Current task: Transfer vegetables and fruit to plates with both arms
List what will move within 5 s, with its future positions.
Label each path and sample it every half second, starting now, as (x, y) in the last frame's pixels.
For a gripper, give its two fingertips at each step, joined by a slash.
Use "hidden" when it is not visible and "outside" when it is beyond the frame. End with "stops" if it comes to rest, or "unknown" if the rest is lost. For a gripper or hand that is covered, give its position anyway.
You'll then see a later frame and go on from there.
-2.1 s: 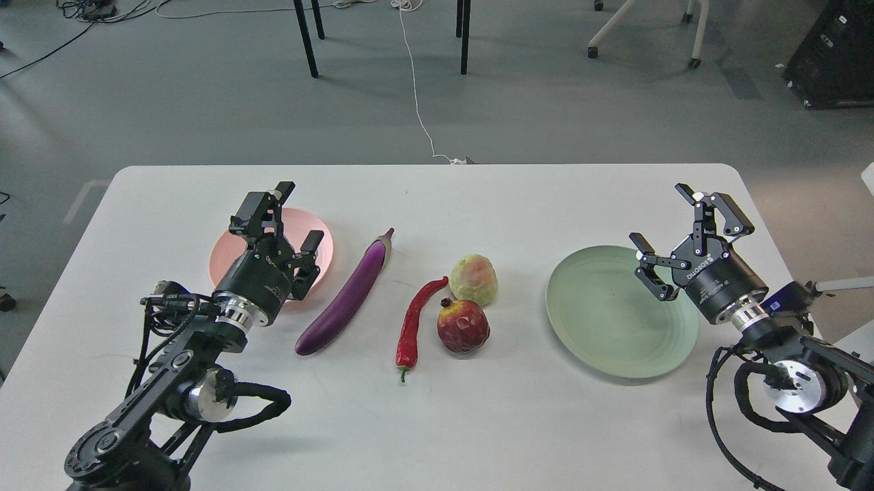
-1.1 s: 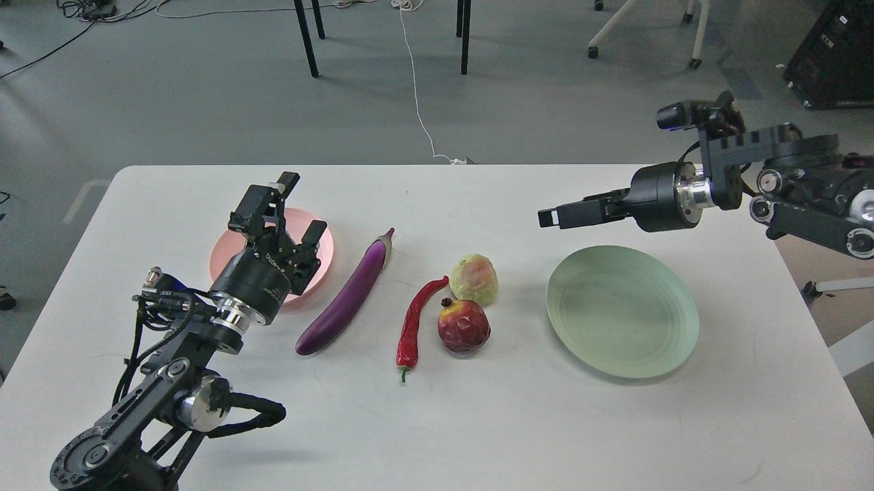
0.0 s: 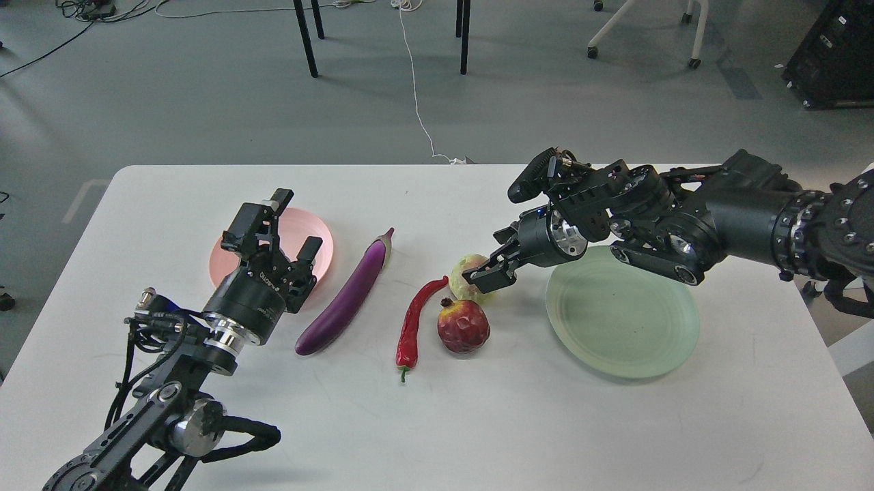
yellow-green peach: (472, 280) (472, 280) (518, 275) (579, 271) (628, 269) (630, 271) (630, 271) hidden (630, 271) stops
red pomegranate: (463, 326) (463, 326) (463, 326) (463, 326) (463, 326) (463, 326) (463, 326) (462, 327) (496, 272) (603, 300) (633, 321)
robot's right gripper: (469, 279)/(498, 244) (469, 287)/(487, 264) (495, 250)/(511, 231) (622, 254)/(641, 236) (623, 284)/(655, 252) (516, 242)/(546, 208) (443, 325)/(467, 283) (451, 338)/(464, 313) (491, 278)/(505, 257) (613, 312)/(632, 289) (619, 314)/(650, 282)

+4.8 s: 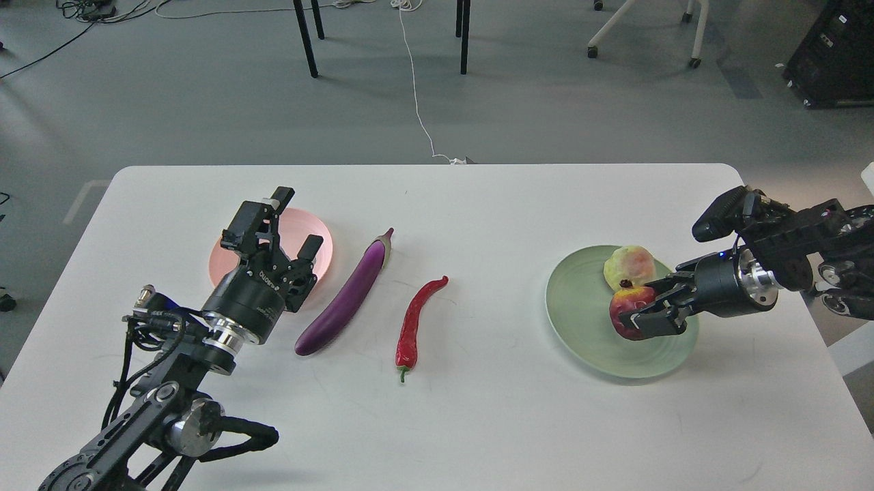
red pomegranate: (634, 312) (633, 331) (631, 342) stops
red chili pepper: (412, 325) (412, 325) (412, 325) (412, 325) (412, 325) (412, 325) (412, 325) (409, 323) (409, 304) (328, 258) (276, 245)
robot's left gripper: (293, 192)/(324, 237) (291, 192)/(320, 236) (349, 218)/(354, 255) (422, 316)/(389, 280) (423, 331)/(393, 293) (455, 329)/(420, 295) (442, 328)/(407, 298) (423, 325)/(412, 315) (429, 316)/(425, 313) (334, 261)/(328, 258) (289, 236)/(268, 230)
robot's right gripper: (624, 325)/(652, 292) (593, 192)/(628, 190) (715, 104)/(677, 157) (728, 130)/(684, 179) (732, 138)/(687, 186) (733, 137)/(688, 184) (733, 142)/(688, 189) stops

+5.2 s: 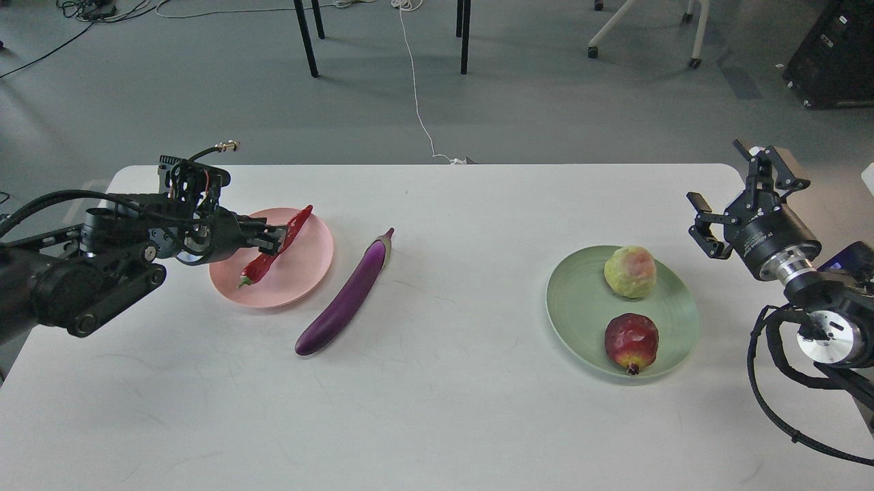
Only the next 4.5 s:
purple eggplant: (347, 296) (347, 296) (343, 296) (338, 289) (338, 273) (339, 257) (295, 260) (299, 264) (291, 263) (291, 262)
robot's left gripper: (281, 239)/(259, 232) (354, 248)/(320, 231) (385, 306)/(354, 285) (365, 309)/(334, 289) (350, 307)/(346, 304) (348, 267)/(343, 264) (302, 261)/(258, 245) (312, 202)/(268, 197) (325, 118)/(319, 161) (274, 174)/(309, 218)
robot's right gripper: (737, 143)/(693, 191) (736, 144)/(692, 192) (739, 146)/(695, 194) (739, 147)/(695, 195) (740, 148)/(696, 195) (743, 147)/(698, 194) (740, 147)/(695, 194) (744, 140)/(698, 188) (747, 130)/(700, 178) (694, 152)/(653, 203)

